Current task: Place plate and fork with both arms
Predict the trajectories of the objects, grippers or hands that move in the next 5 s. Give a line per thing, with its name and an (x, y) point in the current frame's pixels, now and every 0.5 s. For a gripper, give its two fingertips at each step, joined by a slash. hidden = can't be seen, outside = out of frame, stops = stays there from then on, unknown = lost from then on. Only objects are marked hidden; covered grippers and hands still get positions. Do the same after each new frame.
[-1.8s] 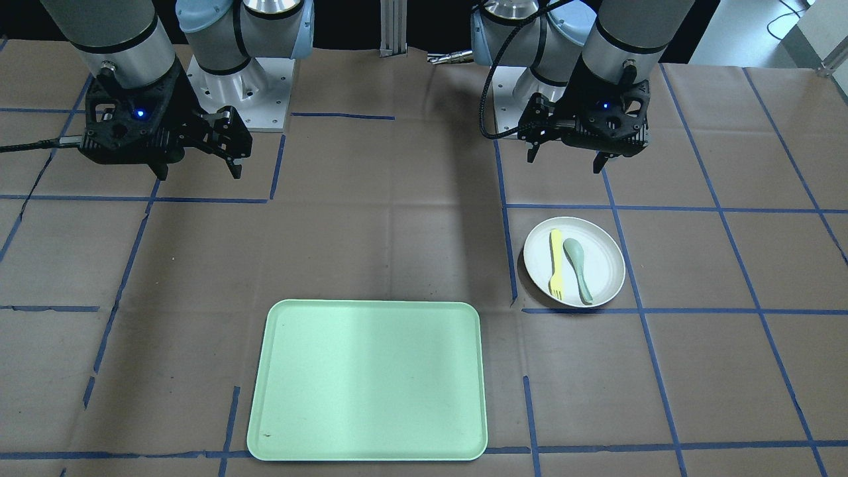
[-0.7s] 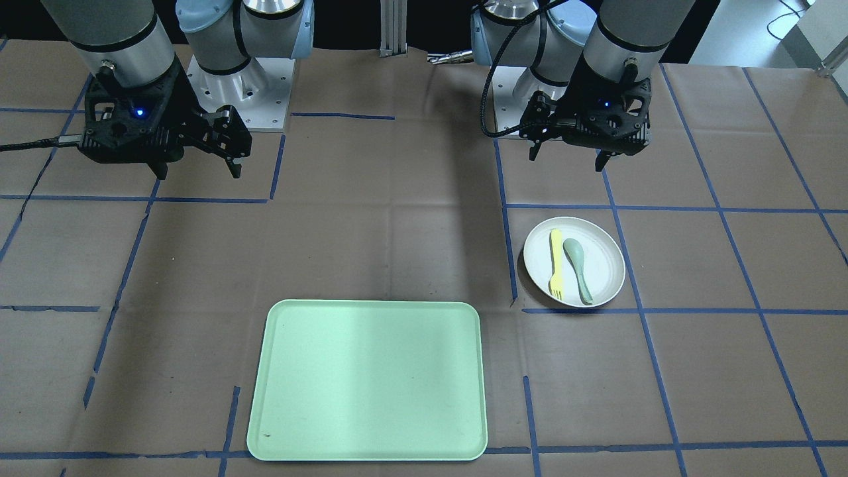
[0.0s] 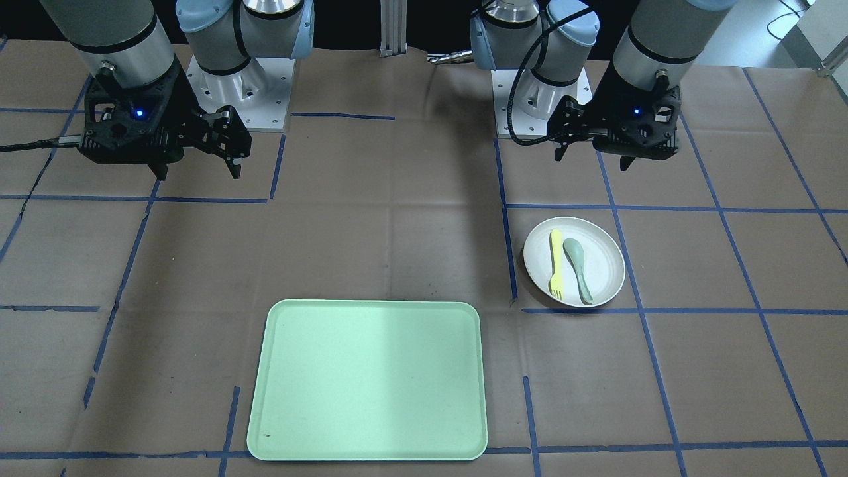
white round plate: (574, 262) (574, 262) (574, 262) (574, 262) (574, 262) (574, 262) (574, 262) (571, 262) (567, 262) (562, 262) (539, 283)
yellow plastic fork: (555, 264) (555, 264) (555, 264) (555, 264) (555, 264) (555, 264) (555, 264) (553, 264) (548, 265) (543, 266) (520, 287)
grey-green spoon: (578, 269) (578, 269) (578, 269) (578, 269) (578, 269) (578, 269) (578, 269) (575, 269) (571, 269) (566, 269) (543, 289)
robot's left gripper: (619, 167)/(560, 158) (662, 179)/(608, 172) (687, 196)/(638, 190) (685, 218)/(641, 214) (673, 249)/(632, 243) (641, 268)/(605, 260) (627, 268)/(598, 261) (617, 267)/(604, 264) (614, 265)/(613, 265) (608, 264)/(606, 264) (588, 269)/(587, 269)

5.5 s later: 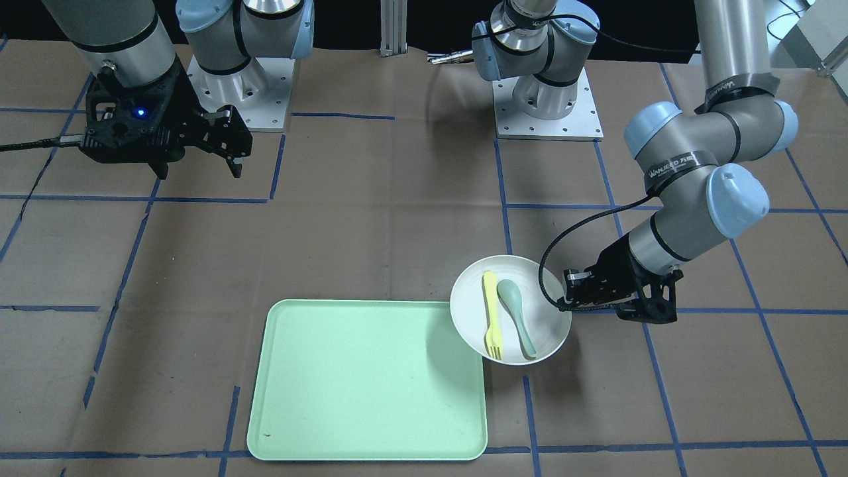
white round plate: (510, 310) (444, 355) (412, 374) (399, 379) (386, 384) (381, 385) stops
yellow plastic fork: (492, 314) (428, 359) (396, 378) (383, 382) (370, 386) (366, 388) stops
grey-green spoon: (515, 315) (451, 360) (420, 379) (407, 384) (394, 389) (390, 390) stops
robot's left gripper: (561, 305)/(560, 305) (499, 360)/(498, 360) (460, 381)/(458, 381) (448, 384)/(446, 383) (441, 383)/(439, 383) (435, 385)/(433, 385) (436, 385)/(430, 384) (447, 383)/(421, 379) (500, 318)/(445, 309) (565, 193)/(504, 184) (577, 130)/(519, 121)
robot's right gripper: (237, 175)/(169, 176) (237, 174)/(169, 176) (240, 174)/(172, 176) (241, 174)/(174, 176) (241, 174)/(174, 176) (241, 175)/(174, 176) (241, 175)/(174, 176) (239, 174)/(172, 175) (237, 176)/(169, 176) (234, 184)/(164, 184) (243, 217)/(172, 218)

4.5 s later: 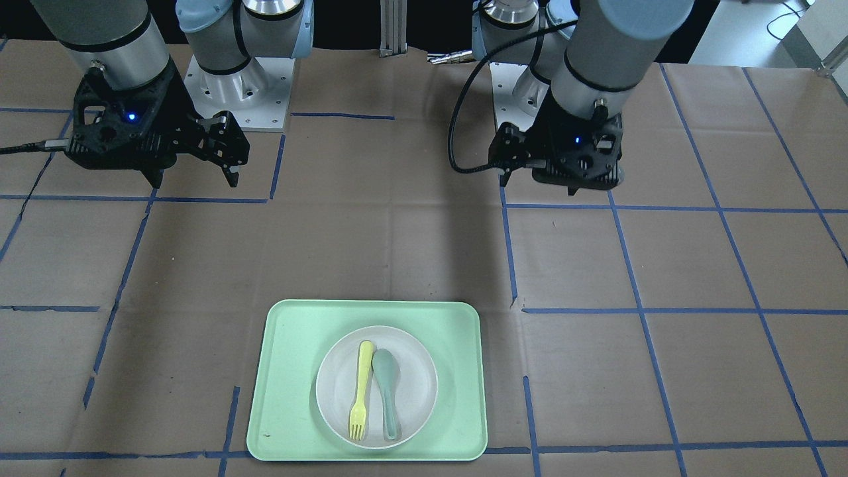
robot's left gripper: (566, 190)/(505, 182) (577, 129)/(519, 120) (584, 120)/(527, 110) (582, 125)/(524, 113) (591, 131)/(533, 120) (593, 137)/(534, 127) stops
robot's right gripper: (234, 184)/(164, 185) (243, 218)/(172, 219) (304, 275)/(235, 275) (356, 326)/(293, 326) (367, 356)/(311, 356) (374, 370)/(325, 369) (375, 376)/(339, 376) (370, 379)/(346, 379) (372, 383)/(348, 382) stops

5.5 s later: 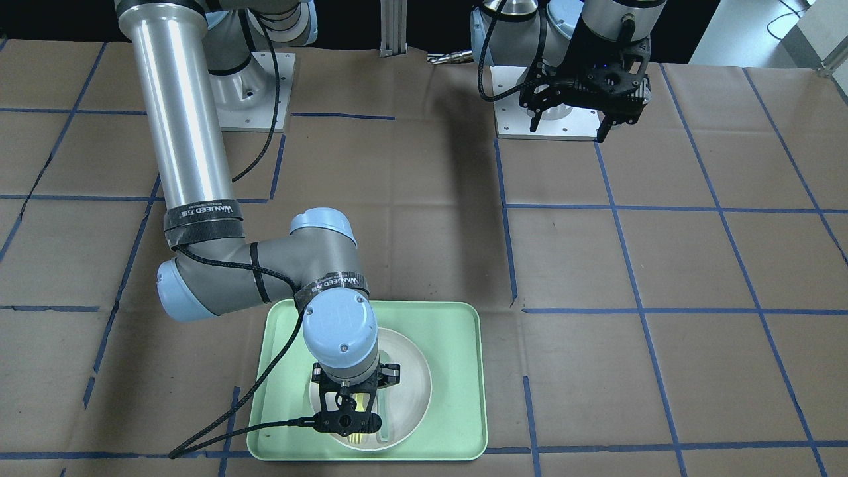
yellow plastic fork: (360, 392) (342, 380) (324, 368) (307, 361) (297, 370) (287, 378) (277, 384) stops
robot's right gripper: (365, 385)/(355, 384) (365, 381)/(355, 381) (353, 357)/(343, 357) (307, 347)/(297, 346) (296, 360)/(287, 360) (294, 369)/(285, 369) (289, 374)/(276, 373) (296, 366)/(248, 363) (270, 309)/(209, 310) (242, 224)/(177, 224) (244, 168)/(180, 167)

